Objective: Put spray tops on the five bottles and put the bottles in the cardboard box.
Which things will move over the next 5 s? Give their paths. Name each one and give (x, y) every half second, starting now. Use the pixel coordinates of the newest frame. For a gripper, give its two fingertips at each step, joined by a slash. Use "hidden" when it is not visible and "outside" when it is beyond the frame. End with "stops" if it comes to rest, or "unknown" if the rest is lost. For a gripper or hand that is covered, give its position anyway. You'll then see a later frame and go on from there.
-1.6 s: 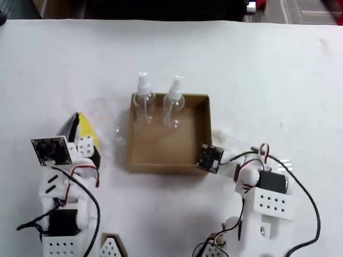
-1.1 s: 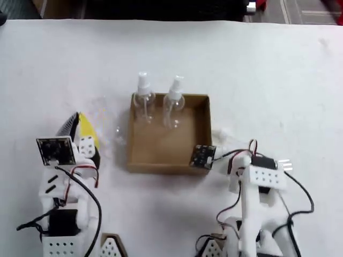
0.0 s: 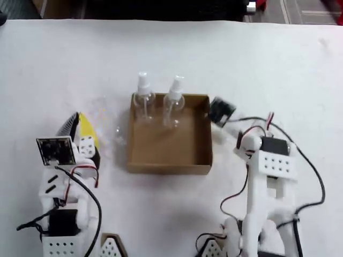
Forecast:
clear plastic bottle: hidden hidden (192, 119) (190, 118) (186, 117) (182, 115) (196, 108) (199, 105) stops
left gripper: (77, 112)/(80, 112) (113, 131)/(119, 134) (148, 150)/(158, 156) (159, 154)/(173, 161) (154, 148)/(171, 156) (148, 142)/(170, 150) (136, 135)/(159, 142) (92, 117)/(117, 114) (77, 116)/(103, 111) stops
right gripper: (238, 156)/(248, 145) (213, 131)/(221, 123) (187, 106)/(195, 102) (174, 96)/(182, 93) (171, 96)/(178, 93) (167, 96)/(174, 93) (185, 85)/(193, 84) (189, 80)/(196, 79) (193, 78)/(200, 77) (194, 81)/(201, 81) (194, 81)/(203, 81)

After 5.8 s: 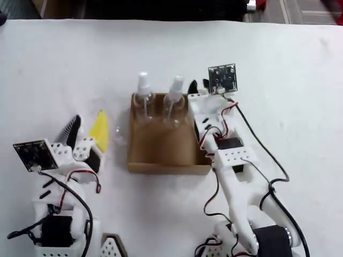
right gripper: (194, 80)/(205, 79) (192, 80)/(214, 79) (197, 75)/(217, 73) (185, 101)/(198, 99) (172, 129)/(178, 128) (172, 126)/(177, 124) (171, 122)/(176, 120) stops

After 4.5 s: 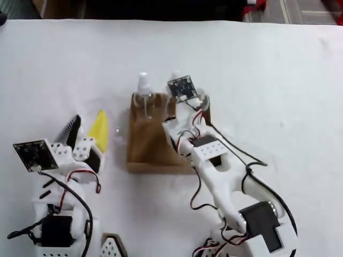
right gripper: (168, 119)/(173, 117) (169, 121)/(175, 119) (175, 121)/(181, 120) (220, 107)/(225, 108) (238, 102)/(243, 101) (237, 105)/(244, 105) (234, 112)/(243, 112) (227, 120)/(239, 123) (220, 128)/(235, 132) (219, 130)/(233, 134) (221, 132)/(233, 135)

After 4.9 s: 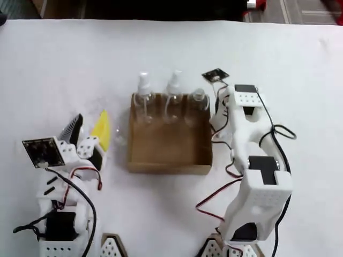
white spray top: (223, 135) (236, 136) hidden hidden hidden hidden hidden hidden hidden hidden hidden
left gripper: (81, 114)/(105, 110) (81, 114)/(105, 110) (81, 114)/(105, 110) (81, 114)/(105, 110) (81, 114)/(105, 110) (81, 114)/(105, 110) (81, 114)/(105, 110) (81, 115)/(105, 111) (81, 119)/(105, 115) (81, 119)/(106, 115) (94, 123)/(119, 122)
right gripper: (219, 132)/(230, 135) (232, 133)/(242, 134) (241, 133)/(251, 134) (237, 129)/(247, 130) (237, 129)/(247, 130) (237, 129)/(247, 130) (237, 129)/(247, 130) (237, 129)/(247, 130) (237, 129)/(247, 130) (237, 129)/(247, 130) (241, 121)/(252, 122)

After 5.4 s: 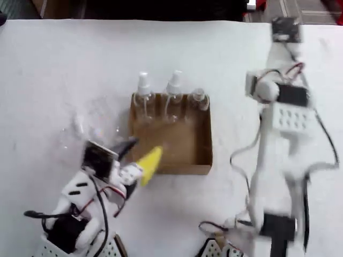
white spray top: hidden (249, 98) (240, 95) (220, 97) (181, 114) (176, 114) (167, 119) (161, 123) (175, 114) (198, 101) (204, 99)
left gripper: (137, 139)/(161, 147) (156, 152)/(171, 160) (161, 159)/(181, 174) (176, 173)/(197, 192) (165, 150)/(185, 167) (155, 138)/(175, 151) (145, 126)/(164, 138) (138, 118)/(158, 129) (144, 124)/(166, 135) (155, 134)/(178, 146) (158, 135)/(180, 148)
right gripper: (257, 88)/(270, 89) (240, 86)/(259, 87) (230, 85)/(249, 85) (211, 89)/(229, 89) (171, 109)/(188, 104) (167, 111)/(183, 105) (159, 117)/(175, 111) (154, 122)/(170, 115) (170, 112)/(186, 107) (194, 98)/(209, 94) (199, 95)/(214, 92)

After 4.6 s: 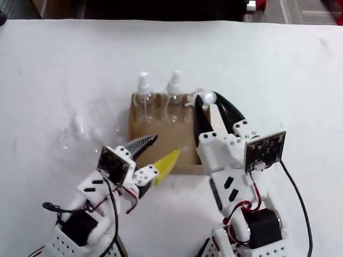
white spray top: (203, 99) (204, 99) (221, 84) (233, 71) (226, 68) (219, 64) (218, 69) (217, 75) (212, 79) (207, 79) (203, 79)
left gripper: (158, 135)/(180, 148) (158, 135)/(180, 148) (128, 122)/(152, 128) (100, 112)/(124, 111) (78, 112)/(100, 105) (56, 111)/(76, 99) stops
right gripper: (198, 95)/(214, 92) (199, 95)/(214, 92) (215, 80)/(232, 77) (227, 66)/(244, 64) (219, 63)/(235, 62) (212, 59)/(227, 59) (211, 63)/(227, 63) (210, 69)/(226, 69) (204, 73)/(219, 73) (200, 74)/(214, 74) (196, 75)/(210, 75)

